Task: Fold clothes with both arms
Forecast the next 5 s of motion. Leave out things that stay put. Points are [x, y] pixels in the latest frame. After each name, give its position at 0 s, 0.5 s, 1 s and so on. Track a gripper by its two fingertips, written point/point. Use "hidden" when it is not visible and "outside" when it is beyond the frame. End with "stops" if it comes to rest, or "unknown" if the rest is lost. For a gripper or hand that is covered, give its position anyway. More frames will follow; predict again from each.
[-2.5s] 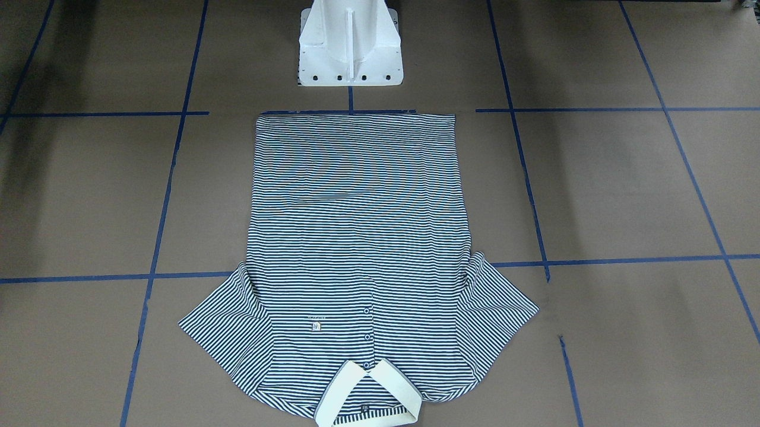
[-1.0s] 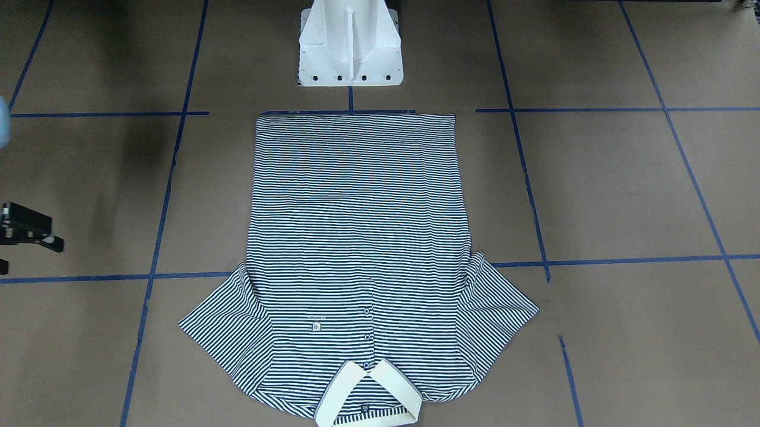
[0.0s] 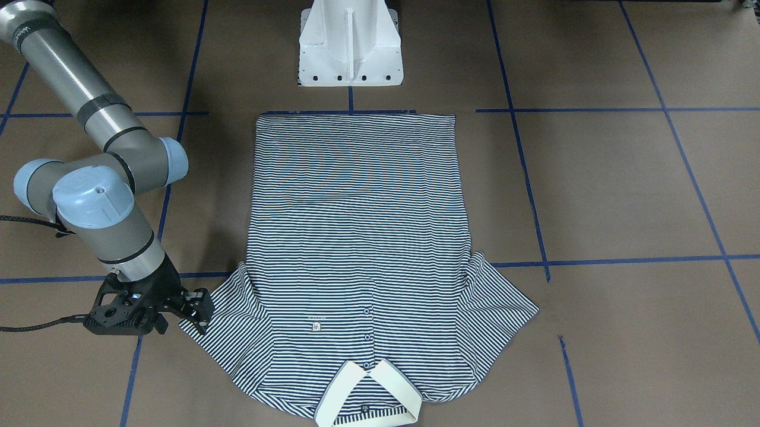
robot's left gripper: outside outside outside outside outside outside [747, 228]/[702, 217] [629, 288]/[585, 287] [574, 310]/[536, 310] [552, 307]/[521, 307] [546, 308]/[520, 307]
robot's right gripper: [205, 332]/[167, 332] [202, 330]/[168, 329] [191, 329]/[172, 328] [200, 327]/[199, 327] [274, 317]/[274, 317] [300, 329]/[300, 329] [304, 336]/[291, 336] [293, 328]/[245, 331] [253, 316]/[203, 322] [247, 316]/[196, 322] [241, 317]/[191, 323]

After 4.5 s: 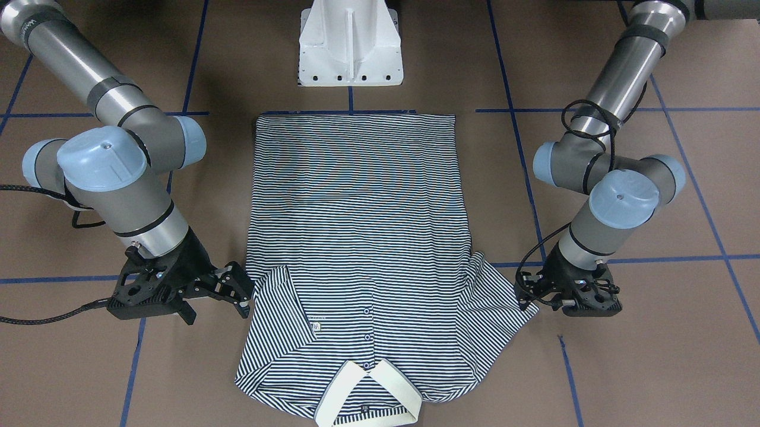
robot's left gripper: [552, 307]/[521, 307] [546, 308]/[520, 307] [542, 308]/[521, 308] [543, 308]/[523, 308] [529, 309]/[528, 309] [506, 307]/[505, 307] [453, 305]/[453, 305] [440, 314]/[439, 314] [452, 275]/[424, 276] [464, 242]/[434, 240] [469, 241]/[438, 239]
robot's right gripper: [247, 316]/[196, 322] [241, 317]/[191, 323] [237, 317]/[187, 323] [237, 317]/[187, 323] [237, 317]/[187, 323] [236, 317]/[186, 323] [240, 315]/[190, 321] [253, 309]/[205, 317] [272, 279]/[228, 288] [279, 195]/[240, 199] [276, 135]/[243, 131]

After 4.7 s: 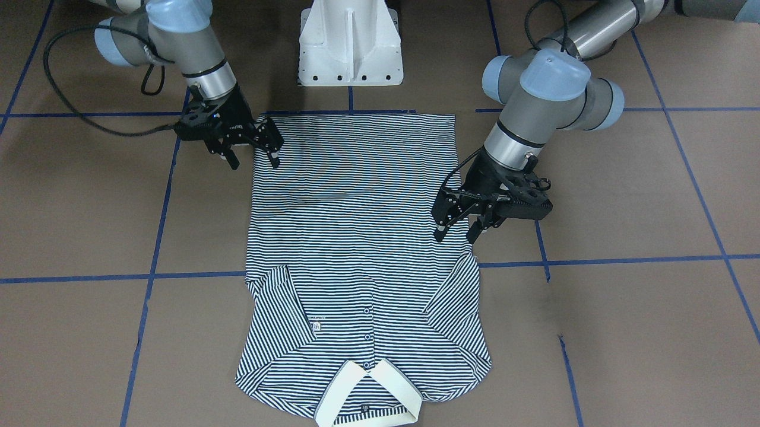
robot's left gripper: [467, 242]/[437, 240] [469, 241]/[438, 239] [470, 241]/[438, 240] [472, 242]/[441, 241] [473, 242]/[442, 241] [473, 243]/[442, 242] [475, 243]/[443, 242] [475, 242]/[444, 242] [465, 216]/[436, 217] [471, 147]/[445, 148] [462, 121]/[438, 125]
robot's right gripper: [277, 169]/[239, 170] [278, 129]/[246, 125] [279, 127]/[252, 122] [274, 128]/[258, 124] [272, 127]/[257, 124] [270, 126]/[254, 123] [265, 125]/[258, 123] [261, 124]/[261, 124] [267, 114]/[267, 114] stops

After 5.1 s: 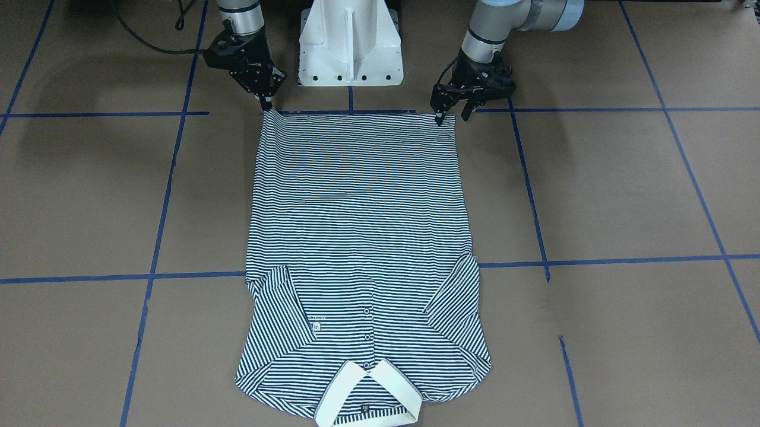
robot's left gripper: [462, 121]/[438, 125] [461, 122]/[438, 126] [456, 116]/[437, 119] [447, 118]/[445, 118] [439, 92]/[438, 92] [427, 52]/[427, 52] [441, 126]/[441, 126] [492, 239]/[492, 239] [516, 290]/[515, 290] [513, 300]/[507, 301] [515, 299]/[497, 303]
robot's right gripper: [269, 111]/[268, 111] [269, 111]/[269, 111] [270, 111]/[270, 111] [271, 110]/[271, 110] [271, 98]/[270, 98] [245, 57]/[245, 57] [278, 116]/[278, 116] [261, 223]/[260, 223] [255, 288]/[254, 288] [246, 300]/[245, 300] [243, 303]/[235, 302]

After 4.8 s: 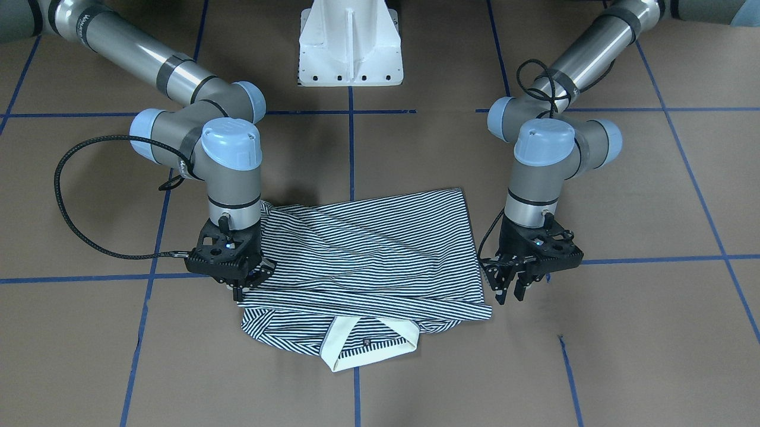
striped polo shirt: [363, 275] [363, 275] [363, 275] [363, 275] [363, 275] [363, 275] [363, 275] [361, 272] [357, 266] stops
robot's left gripper: [515, 300]/[502, 302] [515, 300]/[496, 303] [519, 299]/[500, 302] [532, 299]/[513, 301] stops
robot's right gripper: [241, 300]/[240, 300] [248, 310]/[228, 307] [279, 265]/[256, 265] [290, 208]/[266, 209] [286, 212]/[263, 212] [278, 218]/[259, 218] [266, 219]/[265, 219] [253, 201]/[252, 201] [255, 175]/[255, 175] [279, 176]/[268, 177] [272, 177]/[245, 179]

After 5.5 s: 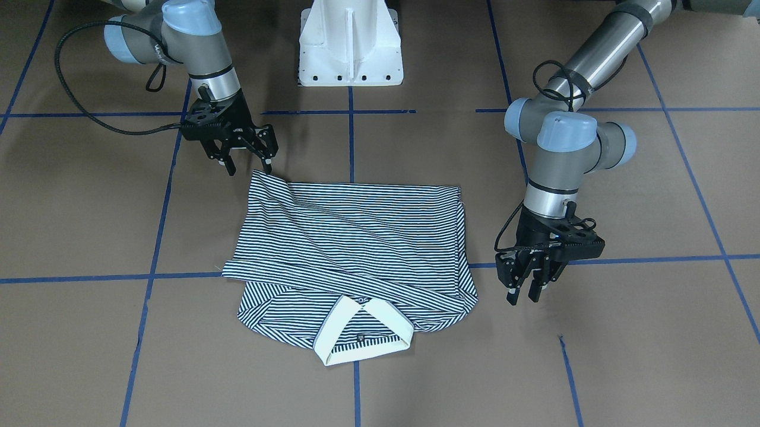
striped polo shirt: [353, 262] [353, 262] [353, 262] [348, 255] [336, 237] [324, 219] [313, 199] [306, 175] [299, 155] stops
robot's left gripper: [531, 301]/[511, 303] [532, 301]/[511, 304] [532, 301]/[511, 304] [533, 301]/[512, 304] [534, 301]/[513, 304] [532, 301]/[512, 304] [525, 299]/[505, 301] [491, 262]/[471, 261] [453, 183]/[436, 180] [413, 160]/[396, 157] [405, 160]/[390, 156]
robot's right gripper: [269, 174]/[236, 175] [276, 169]/[247, 171] [272, 174]/[246, 175] [274, 179]/[252, 180] [266, 182]/[264, 182] [243, 140]/[242, 140] [259, 73]/[258, 73] [259, 50]/[244, 52] [263, 60]/[227, 70] [260, 115]/[219, 124] [258, 123]/[217, 131]

